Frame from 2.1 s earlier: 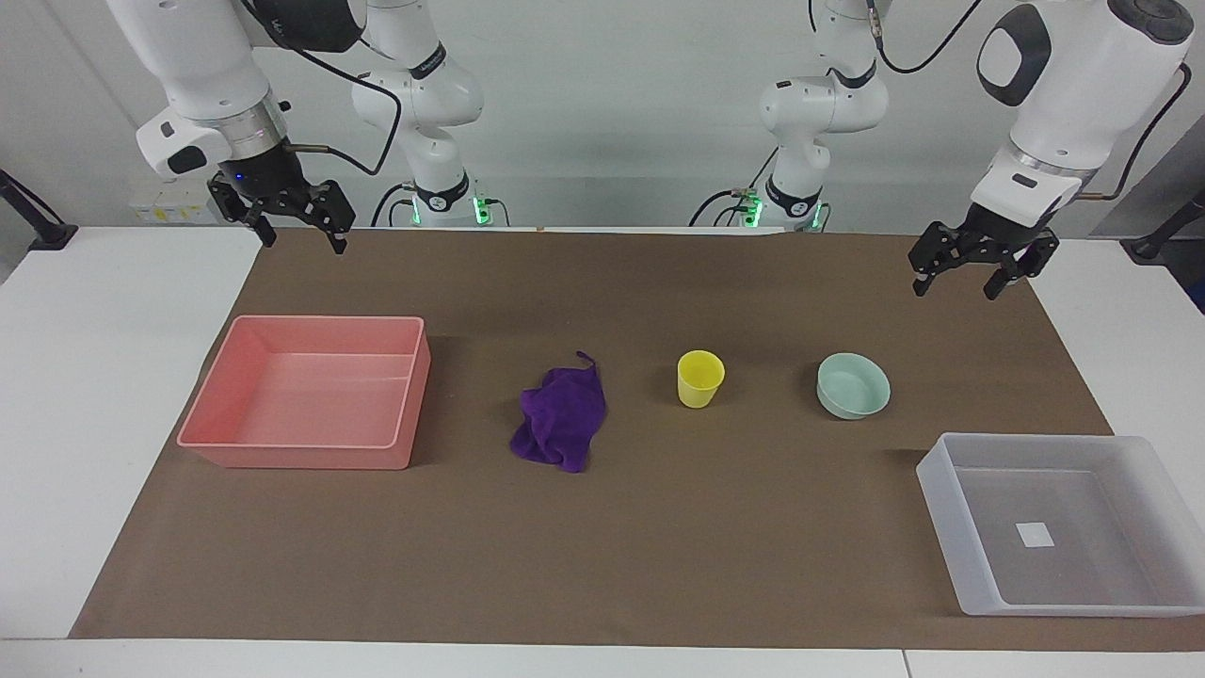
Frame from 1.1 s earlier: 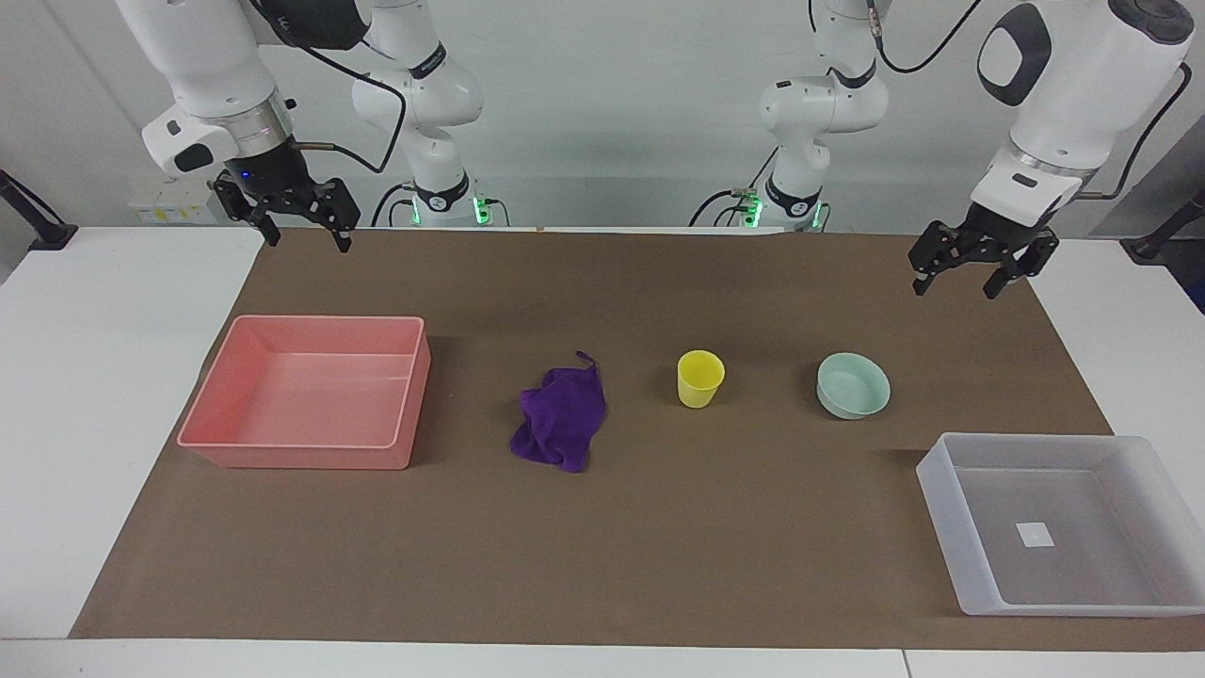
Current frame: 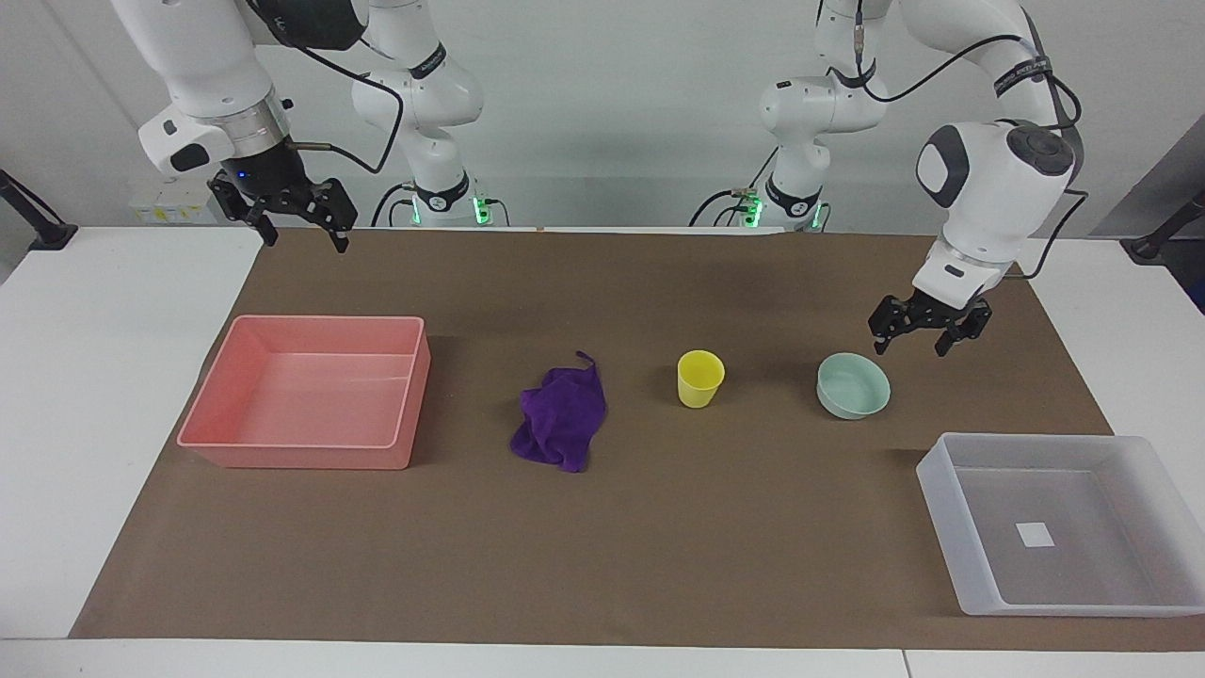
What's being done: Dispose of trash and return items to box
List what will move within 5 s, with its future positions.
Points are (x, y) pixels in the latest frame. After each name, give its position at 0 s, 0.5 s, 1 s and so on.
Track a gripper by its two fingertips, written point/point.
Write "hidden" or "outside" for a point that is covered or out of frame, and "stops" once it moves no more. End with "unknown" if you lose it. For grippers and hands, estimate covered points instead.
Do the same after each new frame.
purple cloth: (559, 416) (559, 416) (559, 416) (559, 416) (559, 416) (559, 416) (558, 417) (544, 403) (489, 373) (400, 354) (294, 355)
pale green bowl: (853, 386) (853, 386) (853, 386) (860, 381) (936, 390) (1020, 445) (1046, 517) (1039, 527) stops
robot's left gripper: (881, 353)/(937, 354) (862, 378)/(913, 378) (857, 392)/(888, 392) (885, 388)/(886, 388) (971, 392)/(972, 392) (1058, 451)/(1060, 451) (1076, 519)/(1078, 519) (1065, 527)/(1067, 526) (1070, 517)/(1115, 510) (968, 442)/(1031, 442) (809, 399)/(867, 403)
robot's right gripper: (275, 241)/(340, 247) (278, 243)/(343, 248) (322, 283)/(388, 284) (413, 347)/(474, 347) (481, 397)/(536, 395) (514, 412)/(566, 410) (529, 416)/(563, 414) (531, 390)/(534, 390) (488, 349)/(492, 349) (390, 333)/(394, 333) (273, 340)/(277, 341)

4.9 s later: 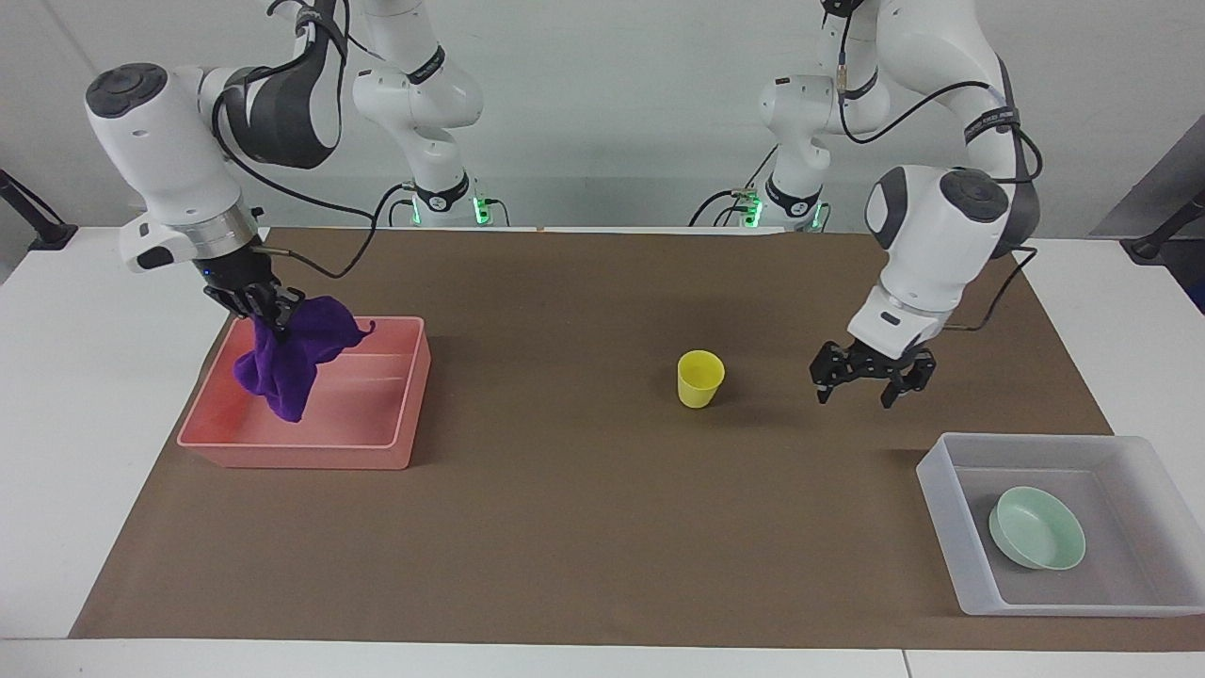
purple cloth: (294, 352) (296, 381) (333, 402) stops
yellow cup: (700, 379) (700, 379) (700, 379) (705, 380) (823, 398) (971, 419) (1043, 465) (1042, 502) stops
robot's left gripper: (823, 400)/(882, 404) (717, 378)/(771, 386) (698, 379)/(735, 385) (721, 386)/(722, 386) (829, 399)/(831, 399) (1008, 412)/(1010, 412) (1080, 468)/(1081, 468) (1068, 502)/(1069, 502) (1055, 506)/(1073, 504) (1031, 470)/(1092, 469) (929, 383)/(994, 388)
robot's right gripper: (280, 338)/(283, 338) (278, 367)/(282, 368) (316, 394)/(320, 394) (297, 392)/(340, 401) (287, 352)/(343, 360) (278, 292)/(341, 298) (261, 247)/(327, 254) stops

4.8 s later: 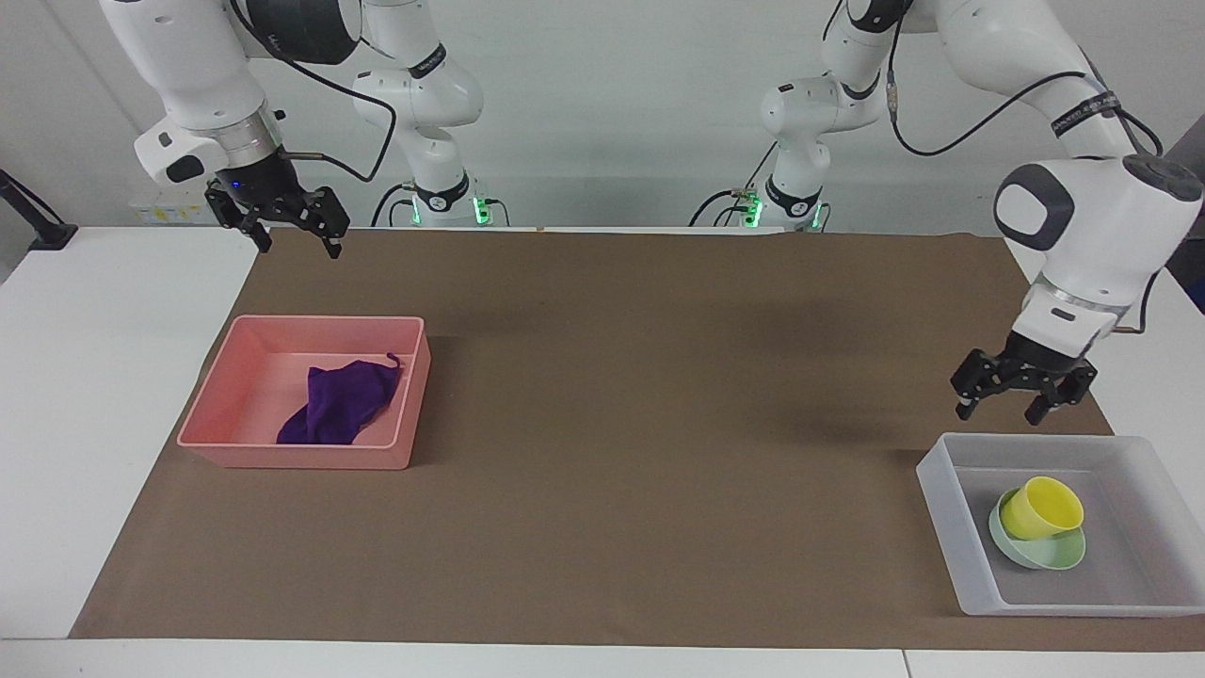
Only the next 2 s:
robot's left gripper: (966, 416)/(1031, 420) (890, 341)/(956, 346) (909, 300)/(978, 305) (920, 290)/(991, 294) (919, 283)/(989, 287)

